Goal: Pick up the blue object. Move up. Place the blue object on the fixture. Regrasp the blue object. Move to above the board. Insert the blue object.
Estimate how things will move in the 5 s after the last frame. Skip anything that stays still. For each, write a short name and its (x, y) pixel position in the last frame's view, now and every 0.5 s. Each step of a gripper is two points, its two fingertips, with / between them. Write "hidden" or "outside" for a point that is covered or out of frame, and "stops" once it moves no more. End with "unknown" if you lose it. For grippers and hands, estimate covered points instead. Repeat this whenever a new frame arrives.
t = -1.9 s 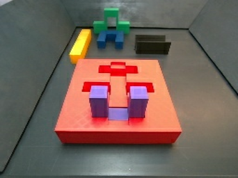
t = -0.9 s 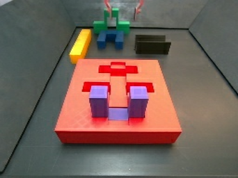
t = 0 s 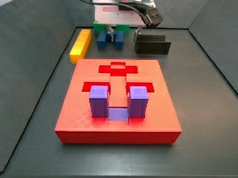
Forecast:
blue U-shaped block: (110, 39) (110, 39) (110, 39) (110, 39) (110, 39) (110, 38) (109, 38) (110, 37) (109, 38) (109, 30) (109, 28)
gripper: (135, 40)/(114, 40) (130, 42)/(110, 41) (129, 44)/(109, 43) (129, 45)/(109, 43) (129, 48)/(108, 47) (128, 46)/(107, 44) (122, 45)/(113, 45) (124, 44)/(115, 44) (122, 46)/(113, 45) (123, 39)/(113, 38) (123, 34)/(113, 34)

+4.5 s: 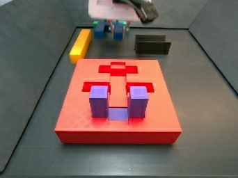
blue U-shaped block: (109, 30) (109, 28) (120, 12) (129, 14) (138, 17) (145, 20) (151, 24) (157, 29) (159, 35) (158, 35) (156, 36)
gripper: (123, 39)/(113, 38) (123, 34)/(113, 34) (135, 18)/(124, 16) (144, 10)/(133, 9) (155, 13)/(143, 14) (162, 21)/(151, 21) (168, 24)/(158, 24) (175, 27)/(164, 28) (177, 34)/(166, 34) (177, 32)/(165, 33) (174, 36)/(163, 36)

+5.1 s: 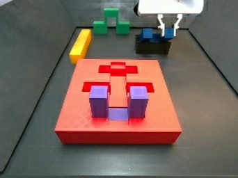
gripper: (174, 36)/(163, 36) (181, 36)/(156, 36) (186, 26)/(160, 26) (191, 28)/(164, 27) (195, 32)/(166, 31) (197, 31)/(167, 30) (197, 24)/(168, 26) (196, 24)/(168, 25) (191, 21)/(165, 25) (188, 23)/(163, 29) (185, 27)/(159, 28)

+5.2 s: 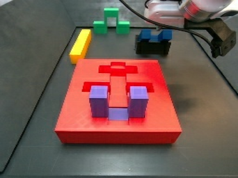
blue U-shaped block: (155, 38) (155, 38) (155, 38) (155, 38) (154, 37) (152, 36) (150, 35) (149, 34) (148, 33) (150, 23) (152, 10)
gripper: (184, 28)/(158, 28) (181, 28)/(156, 27) (176, 33)/(152, 32) (176, 32)/(153, 31) (173, 34)/(151, 32) (170, 37)/(148, 35) (171, 37)/(149, 35) (164, 38)/(154, 36) (163, 37)/(153, 35) (162, 37)/(152, 36) (168, 12)/(157, 10)

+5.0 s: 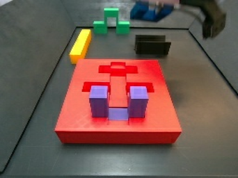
blue U-shaped block: (152, 10) hidden hidden hidden hidden hidden hidden hidden (123, 13) (121, 37) (119, 47)
gripper: (168, 12)/(157, 10) outside outside outside outside outside outside outside outside (145, 26)/(128, 27) (142, 38)/(126, 39)

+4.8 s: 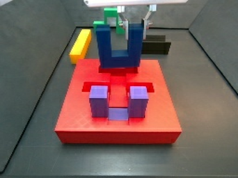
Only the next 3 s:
blue U-shaped block: (120, 46) (119, 48) (118, 50) (118, 52) (119, 54) (119, 59) (119, 65)
gripper: (143, 36)/(127, 37) (142, 38)/(126, 39) (140, 43)/(125, 44) (141, 42)/(125, 43) (141, 43)/(125, 43) (142, 48)/(126, 49) (140, 60)/(126, 60)

